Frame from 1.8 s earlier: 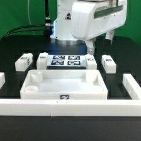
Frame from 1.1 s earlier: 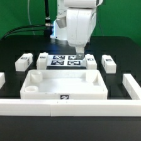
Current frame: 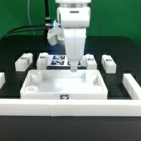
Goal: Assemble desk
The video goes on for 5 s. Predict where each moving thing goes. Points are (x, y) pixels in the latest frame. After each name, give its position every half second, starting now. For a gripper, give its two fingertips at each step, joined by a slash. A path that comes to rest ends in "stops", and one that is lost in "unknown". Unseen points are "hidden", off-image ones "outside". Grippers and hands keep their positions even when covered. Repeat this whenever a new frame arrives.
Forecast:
white square tabletop: (64, 85) (64, 85) (64, 85) (64, 85) (66, 86) (76, 88) (86, 89) (90, 89) stops
gripper: (74, 69)/(72, 61) (78, 80)/(77, 70) (79, 79)/(78, 73) (78, 76)/(78, 75) (78, 76)/(78, 75) (90, 79)/(90, 78) (100, 80)/(99, 79) (101, 83)/(99, 76) (100, 71)/(101, 63) (104, 63)/(109, 56) (100, 62)/(112, 57)

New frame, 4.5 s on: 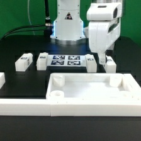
gripper: (104, 63)/(109, 56) (100, 62)/(112, 57) (97, 59)/(117, 56) (103, 54)/(124, 54) (102, 56)/(123, 56) (101, 59)/(121, 59) (99, 58)/(119, 59) (101, 61)/(121, 60) (103, 63)/(122, 62) (102, 65)/(121, 65) (107, 65)/(115, 65)

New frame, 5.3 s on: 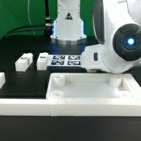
white tagged table leg: (108, 63) (108, 51) (108, 53) (111, 49) (114, 50) (117, 48) (116, 51) (127, 56) (128, 58) (130, 63) (130, 66)
gripper: (106, 65)/(115, 65) (105, 51)/(114, 50) (104, 54)/(114, 53) (107, 47)/(117, 45) (108, 43)/(118, 41) (112, 38)/(123, 37) (111, 41)/(122, 39) (121, 44)/(133, 42) (121, 45)/(133, 43) (124, 50)/(136, 48) (124, 54)/(136, 52)

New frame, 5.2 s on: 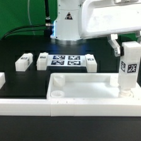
white tagged table leg: (130, 67) (129, 70) (129, 71) stops
gripper: (123, 54)/(135, 53) (122, 58)/(134, 56) (120, 59)/(136, 57) (115, 56)/outside (116, 47)/outside (117, 51)/outside (119, 51)/outside (114, 58)/(140, 52) (107, 58)/(136, 54) (107, 58)/(135, 55) (112, 59)/(140, 54)

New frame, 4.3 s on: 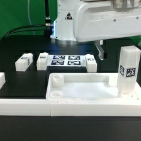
gripper: (107, 58)/(135, 55) (108, 58)/(136, 54) (116, 58)/outside (124, 59)/(136, 57) (123, 59)/(136, 58) (124, 58)/(137, 60) (126, 57)/(137, 60) (119, 57)/outside (118, 61)/outside (120, 64)/outside (125, 65)/(136, 61)

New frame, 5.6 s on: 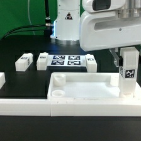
gripper: (122, 65)/(135, 63) (121, 64)/(135, 64) (121, 63)/(132, 66) (123, 62)/(130, 66) (121, 60)/(138, 68) (116, 62)/outside (114, 62)/outside (119, 63)/(138, 60) (122, 62)/(135, 61) (120, 62)/(133, 62) (119, 61)/(129, 63)

